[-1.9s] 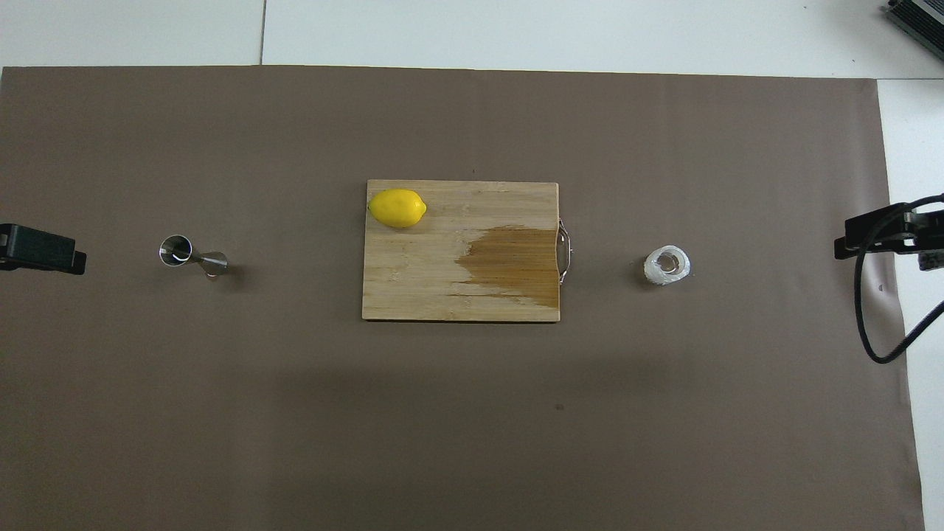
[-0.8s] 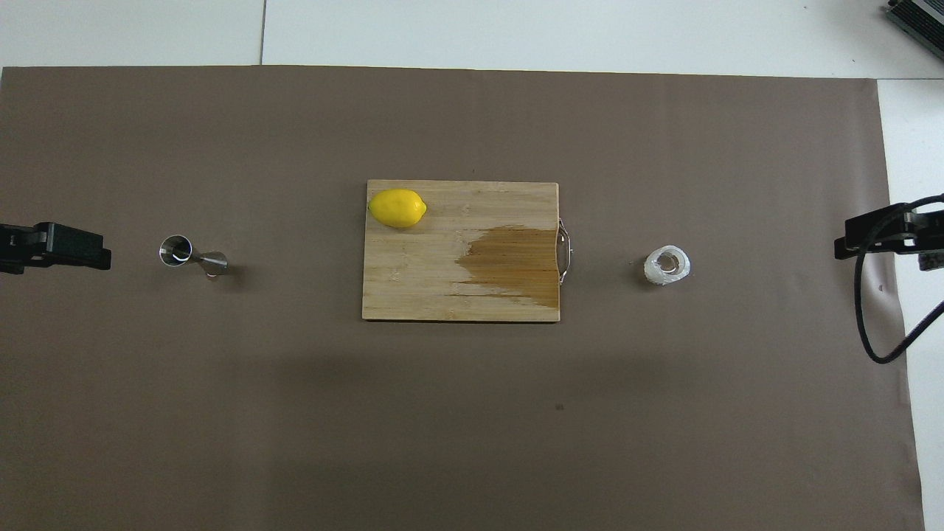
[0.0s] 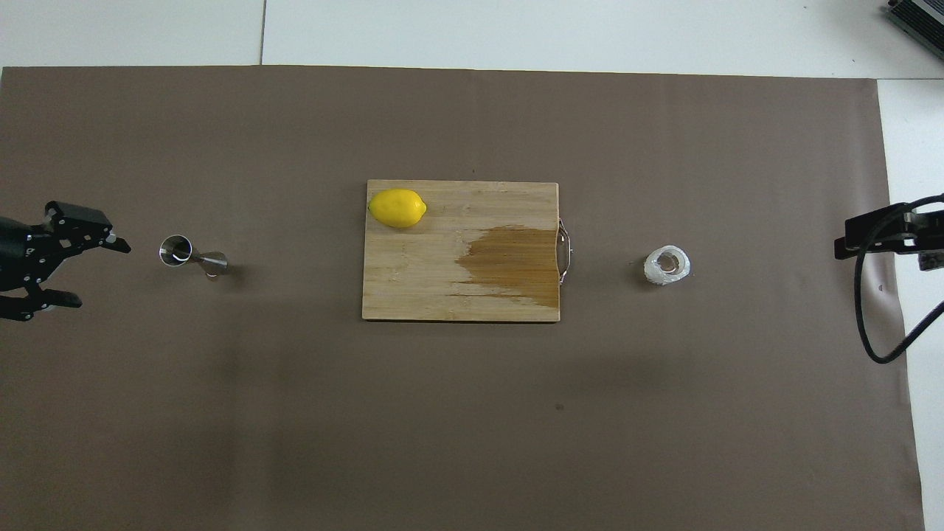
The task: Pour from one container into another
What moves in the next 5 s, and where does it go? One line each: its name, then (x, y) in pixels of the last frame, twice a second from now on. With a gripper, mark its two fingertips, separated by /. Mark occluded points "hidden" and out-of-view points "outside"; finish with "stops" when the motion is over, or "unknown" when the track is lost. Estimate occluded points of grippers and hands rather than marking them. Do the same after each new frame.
robot's left gripper: (121, 244)/(73, 294) (119, 224)/(116, 290) (122, 224)/(143, 279) (130, 238)/(160, 282) (145, 237)/(176, 281) (163, 231)/(195, 273) stops

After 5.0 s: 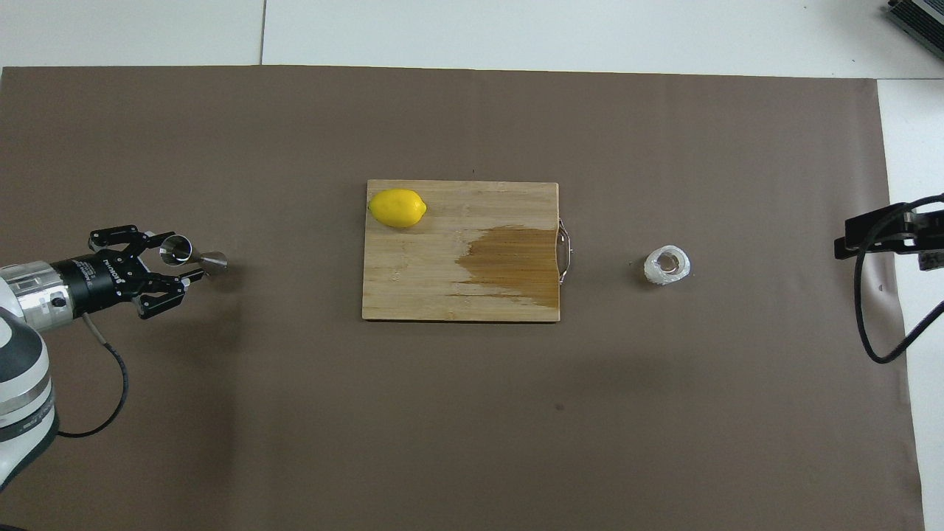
steel jigger: (192, 257) (192, 257) (192, 257) (192, 257) (193, 258) (194, 257) (208, 247) (262, 232) (343, 223) (424, 227) (481, 230)
robot's left gripper: (168, 234)/(195, 268) (164, 234)/(192, 268) (167, 235)/(192, 267) (169, 235)/(193, 266) (176, 239)/(193, 261) (176, 239)/(193, 261) (181, 229)/(197, 253) (244, 212)/(258, 238) (325, 203)/(339, 231) (415, 208)/(436, 234) (469, 214)/(491, 238)

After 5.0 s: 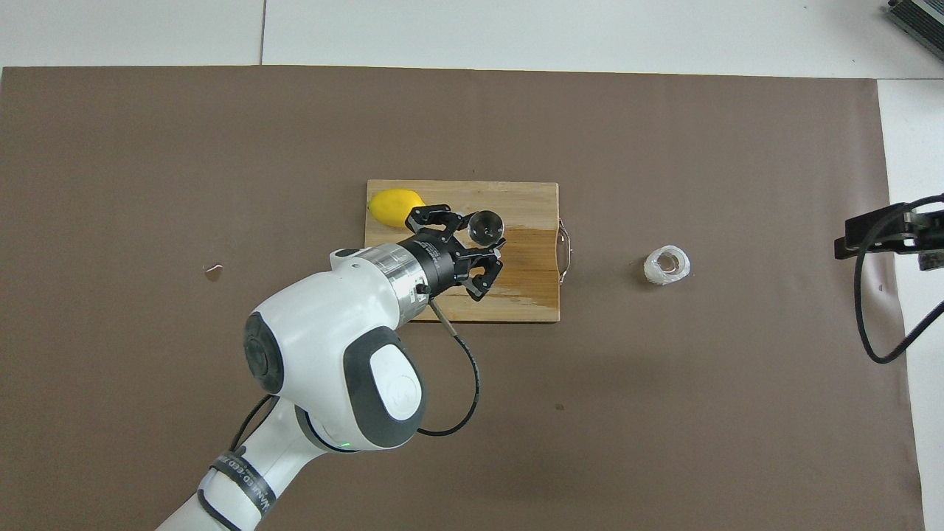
steel jigger: (485, 230) (508, 234) (523, 244) stops
robot's left gripper: (474, 214)/(496, 238) (500, 220)/(520, 242) (515, 230)/(535, 252) (518, 233)/(537, 256) (520, 237)/(541, 262) (510, 225)/(548, 269) (485, 191)/(527, 239) (448, 170)/(475, 230) (390, 142)/(408, 206) (315, 132)/(320, 200) (232, 124)/(223, 193)
robot's right gripper: (922, 260)/(842, 250) (922, 260)/(842, 250) (922, 260)/(842, 250) (922, 260)/(842, 250) (922, 260)/(842, 250) (922, 260)/(842, 250) (922, 260)/(842, 250) (922, 260)/(842, 250) (919, 269)/(840, 268) (862, 252)/(812, 296) (794, 230)/(779, 290)

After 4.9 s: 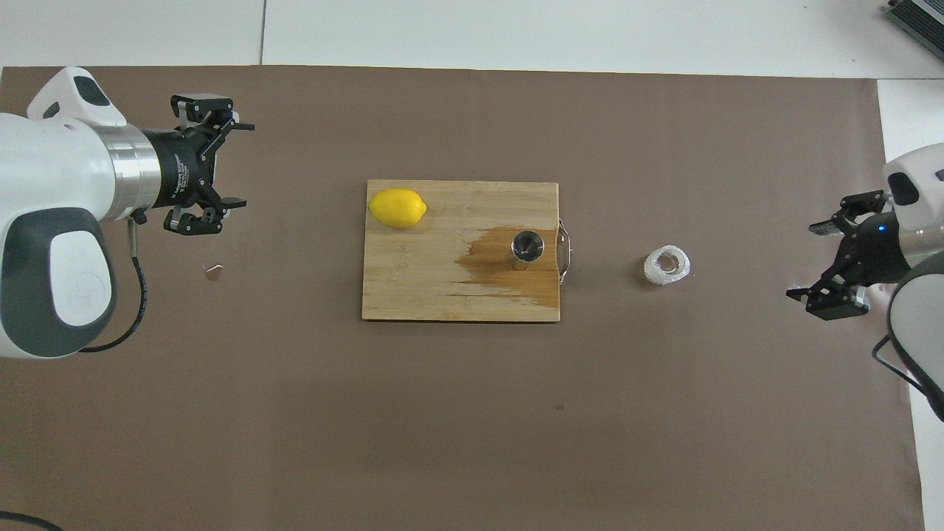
small clear glass: (667, 265) (667, 265) (667, 265) (667, 265) (667, 265) (665, 263) (644, 249) (611, 240) (582, 232) (556, 241) (550, 248)
robot's left gripper: (246, 125)/(241, 196) (178, 149)/(142, 204) (140, 185)/(72, 211) (113, 230)/(31, 240) (115, 253)/(30, 261) (116, 256)/(30, 263) (97, 261)/(11, 264) stops
robot's right gripper: (816, 232)/(795, 292) (730, 227)/(723, 282) (701, 238)/(696, 290) (666, 243)/(663, 291) (660, 243)/(657, 291) (651, 250)/(650, 277) (635, 236)/(633, 264) (612, 223)/(608, 253) (582, 226)/(576, 257) (561, 236)/(554, 267) (567, 239)/(559, 270)

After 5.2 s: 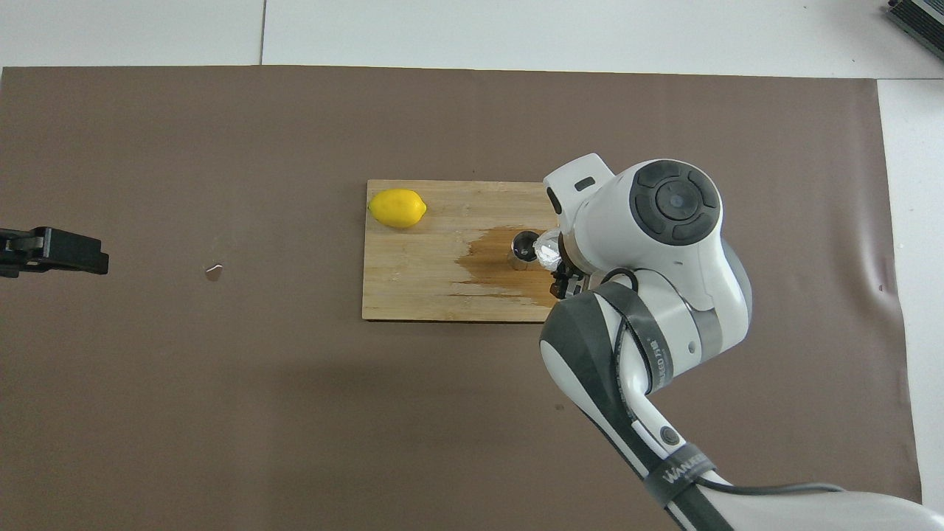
small clear glass: (552, 249) (549, 242) (548, 247) (552, 249) hidden hidden hidden hidden hidden (556, 227) (589, 206)
robot's right gripper: (567, 240)/(558, 271) (567, 230)/(559, 262) (567, 235)/(560, 267) (576, 240)/(568, 272) (577, 239)/(569, 271) (578, 239)/(570, 270) (578, 238)/(569, 270) (578, 236)/(568, 268) (574, 230)/(562, 261) (565, 220)/(552, 250) (593, 200)/(584, 231)

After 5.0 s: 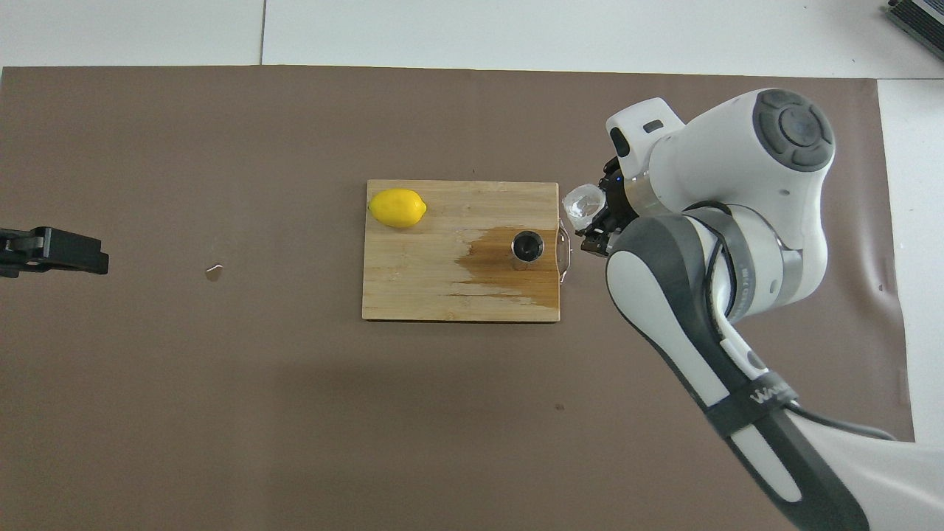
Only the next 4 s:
small clear glass: (584, 205) (649, 219) (676, 261) (679, 274) stops
robot's right gripper: (589, 201)/(579, 232) (642, 211)/(639, 241) (663, 247)/(663, 275) (664, 261)/(663, 289) (661, 247)/(659, 295) (671, 246)/(665, 300) (713, 261)/(688, 310) (763, 307)/(706, 323) (839, 280)/(764, 275)

